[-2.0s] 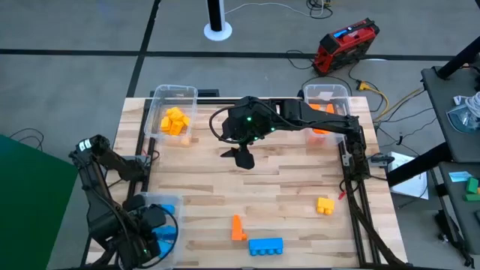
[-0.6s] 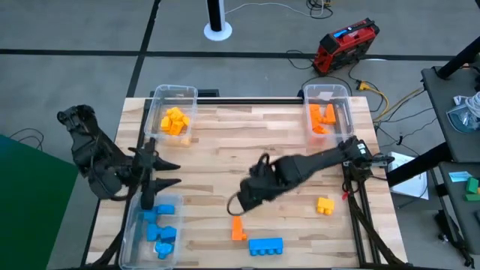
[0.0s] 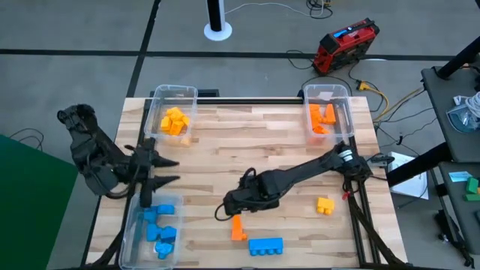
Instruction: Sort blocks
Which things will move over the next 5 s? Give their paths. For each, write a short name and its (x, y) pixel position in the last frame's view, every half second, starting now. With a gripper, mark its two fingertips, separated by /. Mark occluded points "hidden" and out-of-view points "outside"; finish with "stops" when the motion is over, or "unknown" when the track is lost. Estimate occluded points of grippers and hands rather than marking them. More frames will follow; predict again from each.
orange block: (239, 229) (239, 229) (238, 225) (237, 221) (238, 201) (255, 124) (292, 90) (311, 97) (321, 106) (323, 109) (324, 112)
left gripper: (179, 164)/(181, 177) (169, 140)/(171, 153) (170, 142)/(173, 155) (172, 144)/(175, 157) (173, 146)/(177, 159) (173, 143)/(177, 157) (170, 133)/(176, 145) (168, 128)/(176, 138) (172, 126)/(179, 136) (189, 149)/(194, 160) (205, 173)/(209, 185)
right gripper: (231, 208)/(245, 213) (229, 221)/(244, 223) (230, 219)/(242, 220) (230, 216)/(241, 218) (233, 197)/(242, 200) (250, 121)/(258, 126) (287, 87)/(293, 94) (307, 94)/(313, 101) (312, 101)/(317, 109) (294, 103)/(292, 109) (282, 112)/(276, 118)

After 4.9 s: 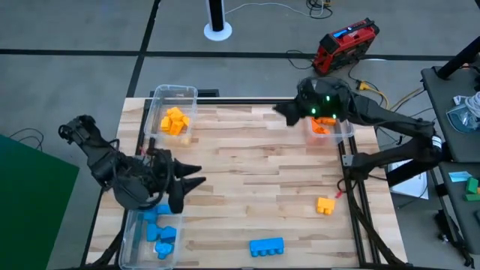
left gripper: (202, 167)/(206, 178) (217, 195)/(219, 210) (232, 222)/(232, 241) (246, 238)/(244, 260) (254, 238)/(251, 260) (256, 237)/(253, 259) (257, 238)/(255, 258) (259, 239)/(258, 258) (260, 239)/(260, 257) stops
right gripper: (279, 104)/(272, 109) (295, 142)/(290, 153) (312, 180)/(307, 198) (323, 206)/(318, 225) (319, 215)/(318, 228) (315, 215)/(318, 232) (314, 213)/(317, 234) stops

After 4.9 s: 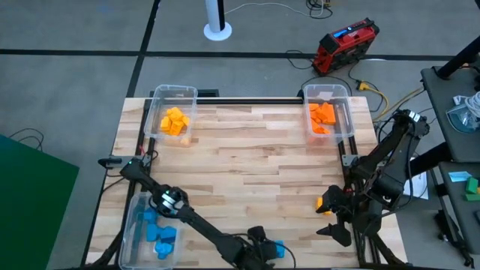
long blue block: (268, 249) (265, 246) (254, 226) (209, 226) (168, 230) (145, 228) (143, 228) (143, 229) (147, 231) (151, 233) (155, 235)
left gripper: (263, 241)/(263, 256) (261, 238)/(261, 253) (250, 219)/(252, 234) (203, 220)/(206, 235) (163, 223)/(167, 238) (145, 221)/(149, 235) (144, 220)/(145, 234) (145, 221)/(145, 235) (156, 204)/(160, 219) (168, 187)/(175, 203) (179, 171)/(190, 187)
right gripper: (315, 211)/(316, 232) (315, 211)/(316, 232) (312, 208)/(313, 229) (295, 194)/(294, 214) (279, 174)/(275, 191) (269, 151)/(263, 162) (267, 150)/(260, 160) (265, 153)/(255, 163) (279, 164)/(273, 175) (294, 174)/(292, 187) (308, 184)/(311, 200)

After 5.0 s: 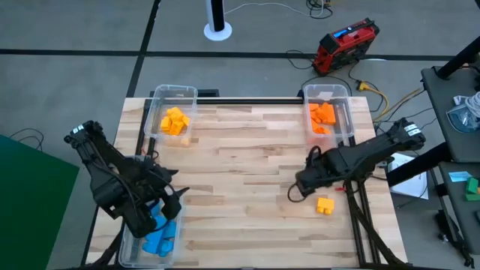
yellow block: (325, 205) hidden hidden hidden (299, 204) (259, 176) (212, 120) (185, 106) (185, 108) (185, 111) (183, 117)
left gripper: (179, 171)/(190, 187) (179, 171)/(190, 188) (180, 171)/(191, 188) (180, 171)/(191, 188) (181, 167)/(192, 184) (181, 161)/(191, 178) (175, 152)/(185, 167) (163, 130)/(172, 144) (162, 126)/(170, 140) (160, 121)/(169, 135) (159, 119)/(169, 134)
right gripper: (308, 184)/(311, 200) (316, 190)/(320, 208) (322, 195)/(327, 214) (321, 197)/(325, 211) (305, 197)/(308, 211) (261, 170)/(253, 186) (215, 116)/(205, 132) (189, 103)/(179, 117) (189, 105)/(179, 119) (188, 107)/(179, 121) (187, 110)/(181, 124)

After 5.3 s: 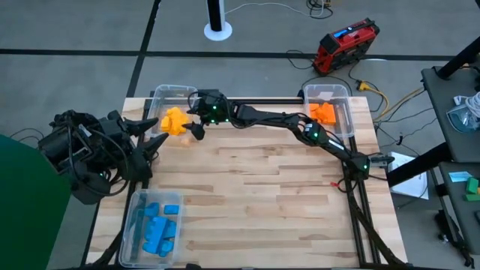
left gripper: (159, 119)/(169, 134) (161, 123)/(170, 138) (167, 130)/(178, 147) (173, 137)/(183, 155) (204, 175)/(197, 200) (233, 181)/(220, 206) (263, 164)/(248, 187) (224, 151)/(211, 172) (186, 139)/(175, 157) (152, 129)/(145, 156) (158, 135)/(151, 161)
right gripper: (186, 112)/(181, 125) (197, 100)/(192, 116) (212, 114)/(212, 134) (228, 152)/(236, 178) (242, 157)/(255, 188) (262, 155)/(277, 186) (288, 148)/(301, 177) (298, 144)/(309, 173) (310, 133)/(319, 162) (329, 132)/(337, 157) (334, 134)/(341, 156)

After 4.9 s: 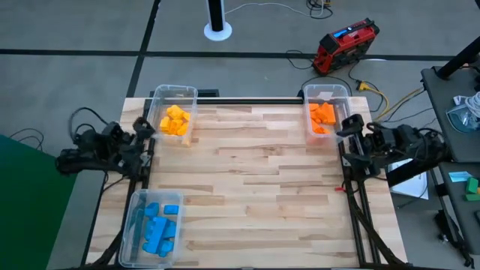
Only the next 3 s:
left gripper: (156, 133)/(149, 160) (167, 142)/(161, 164) (178, 150)/(173, 168) (185, 156)/(181, 171) (191, 160)/(187, 174) (194, 162)/(190, 176) (195, 163)/(191, 177)
right gripper: (336, 133)/(343, 156) (328, 137)/(332, 158) (319, 140)/(320, 160) (312, 144)/(312, 163) (306, 149)/(307, 168) stops

